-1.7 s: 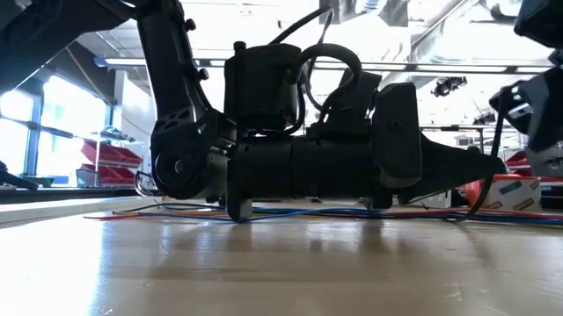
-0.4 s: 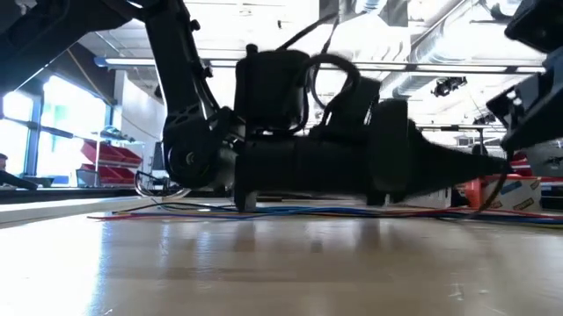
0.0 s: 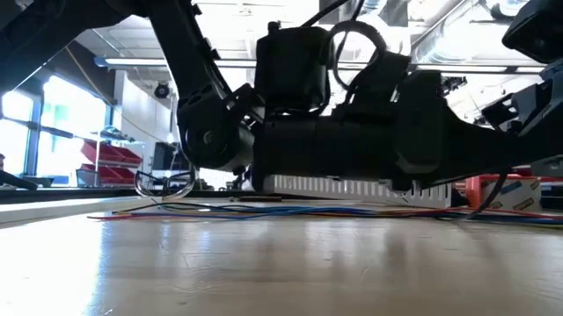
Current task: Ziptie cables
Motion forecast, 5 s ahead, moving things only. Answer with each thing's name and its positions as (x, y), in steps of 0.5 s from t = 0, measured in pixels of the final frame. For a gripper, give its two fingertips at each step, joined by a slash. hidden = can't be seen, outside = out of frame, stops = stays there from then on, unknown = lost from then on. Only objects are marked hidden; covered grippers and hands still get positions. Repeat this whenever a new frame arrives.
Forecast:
black zip tie: (497, 190) (501, 195) (503, 195) (508, 196) (511, 192) (508, 189) (510, 190) (513, 185) (513, 186) (507, 187) (502, 190)
robot's left gripper: (523, 159)/(544, 152) (537, 163)/(541, 162) (537, 162)/(544, 160) (539, 162)/(547, 160) (539, 167)/(547, 165) (510, 210)/(532, 213) (539, 195)/(544, 195) (541, 197)/(541, 197) (541, 197)/(541, 197) (542, 191)/(542, 191) (544, 172)/(544, 172)
robot's right gripper: (505, 164)/(505, 164) (512, 173)/(512, 173) (521, 178)/(520, 178) (535, 176)/(527, 177) (537, 157)/(536, 157) (535, 143)/(535, 143) (547, 161)/(537, 164) outside (559, 105)/(559, 105) (548, 126)/(548, 126) (522, 127)/(522, 127)

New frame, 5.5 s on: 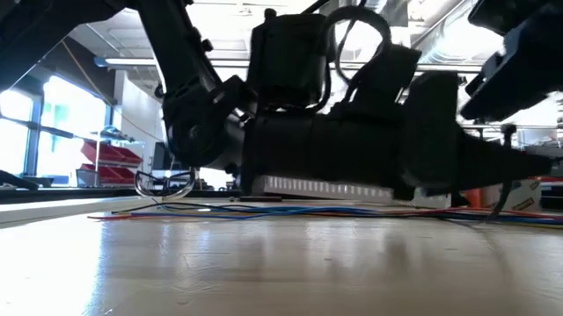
black zip tie: (502, 193) (474, 197) (474, 195) (468, 193) (459, 194) (450, 195) (458, 192) (459, 189) (454, 186) stops
robot's left gripper: (547, 173)/(547, 173) (516, 181)/(516, 181) (517, 181)/(517, 181) (515, 182)/(515, 182) (507, 203)/(507, 203) (508, 195)/(508, 195) (518, 162)/(518, 162) (438, 140)/(438, 140) (471, 131)/(471, 131) stops
robot's right gripper: (458, 117)/(458, 117) (421, 186)/(429, 189) (412, 197)/(421, 205) (394, 171)/(394, 171) (377, 141)/(377, 141) (389, 90)/(389, 90) (419, 139)/(419, 139) (424, 155)/(424, 155) (421, 127)/(421, 127) (451, 155)/(451, 155) (442, 204)/(451, 212)

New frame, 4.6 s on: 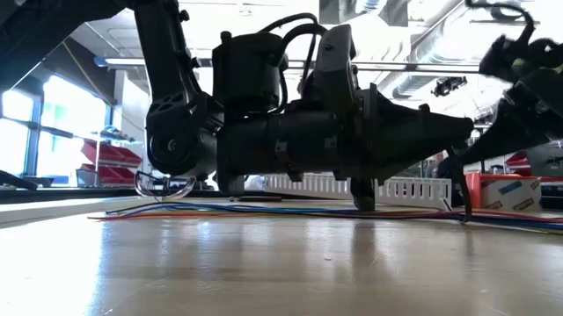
black zip tie: (454, 185) (454, 185) (455, 184) (458, 183) (461, 183) (463, 183) (461, 179) (457, 170) (457, 174) (460, 182) (462, 184)
robot's left gripper: (472, 132)/(472, 132) (472, 131)/(472, 131) (472, 129)/(472, 129) (471, 129)/(471, 129) (472, 128)/(472, 128) (472, 129)/(472, 129) (473, 128)/(473, 128) (464, 134)/(464, 134) (473, 137)/(473, 137) (483, 148)/(483, 148) (488, 164)/(488, 164)
robot's right gripper: (458, 167)/(459, 167) (440, 206)/(449, 212) (433, 193)/(433, 193) (427, 149)/(427, 149) (427, 154)/(427, 154) (428, 152)/(428, 152) (420, 141)/(420, 141) (405, 119)/(405, 119) (412, 120)/(411, 119) (554, 161)/(498, 164) (533, 263)/(515, 248)

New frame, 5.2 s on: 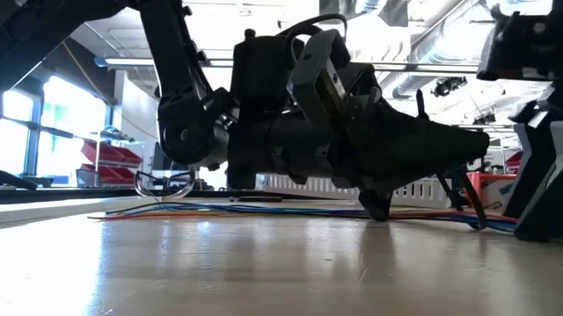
black zip tie: (463, 184) (433, 183) (416, 186) (422, 189) (443, 201) (456, 207) (459, 206) (464, 205) (466, 202) stops
bundle of multicolored wires: (354, 214) (334, 208) (324, 206) (327, 211) stops
robot's left gripper: (489, 164)/(489, 164) (459, 197)/(459, 197) (445, 194)/(445, 194) (449, 185)/(449, 185) (490, 205)/(490, 205) (489, 206)/(489, 206) (491, 212)/(491, 212) (497, 214)/(497, 214) (489, 214)/(489, 214) (489, 214)/(489, 214) (484, 211)/(494, 215)
robot's right gripper: (526, 249)/(513, 236) (431, 192)/(431, 191) (444, 200)/(437, 187) (515, 161)/(476, 161) (532, 200)/(509, 201) (484, 188)/(480, 188) (451, 186)/(454, 187) (484, 200)/(484, 200) (516, 207)/(513, 207) (479, 187)/(484, 192) (487, 202)/(487, 202)

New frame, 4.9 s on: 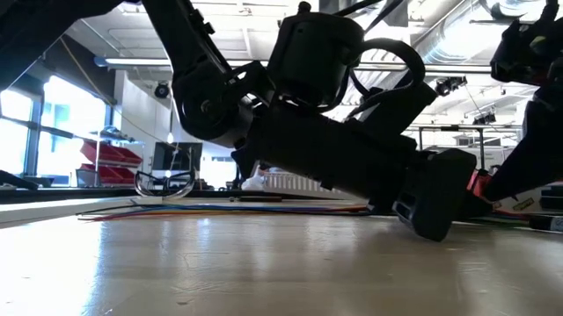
black zip tie: (467, 201) (461, 195) (444, 186) (431, 177) (428, 176) (426, 177) (424, 177) (421, 177) (418, 176) stops
robot's left gripper: (486, 212)/(490, 214) (465, 215)/(494, 235) (470, 152)/(504, 169) (481, 119)/(489, 131) (478, 129)/(480, 141) (479, 136)/(479, 138) (482, 129)/(481, 139) (483, 132)/(483, 133) (455, 147)/(455, 147) (454, 150)/(454, 150) (453, 152)/(453, 152)
robot's right gripper: (485, 200)/(485, 200) (488, 205)/(488, 205) (484, 203)/(484, 203) (479, 180)/(479, 180) (476, 160)/(476, 160) (481, 163)/(481, 163) (480, 160)/(480, 160) (479, 158)/(479, 158) outside (505, 133)/(491, 131) (464, 155)/(449, 141)

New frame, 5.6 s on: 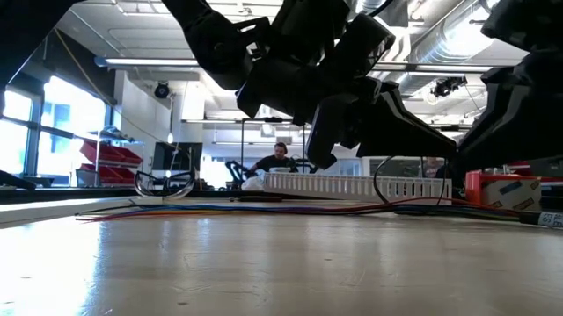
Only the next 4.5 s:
robot's left gripper: (454, 150)/(454, 150) (445, 158)/(445, 158) (452, 152)/(452, 152) (452, 154)/(452, 154) (452, 156)/(452, 156) (452, 155)/(452, 155) (440, 142)/(438, 148) (454, 120)/(442, 137) (370, 137)/(360, 143) (313, 207)/(297, 207)
robot's right gripper: (452, 168)/(449, 164) (506, 178)/(506, 178) (497, 135)/(490, 132) (455, 165)/(447, 156) (482, 176)/(473, 169) (455, 177)/(449, 170) (460, 181)/(460, 181) (459, 162)/(459, 162) (459, 160)/(459, 160) (457, 164)/(457, 164)

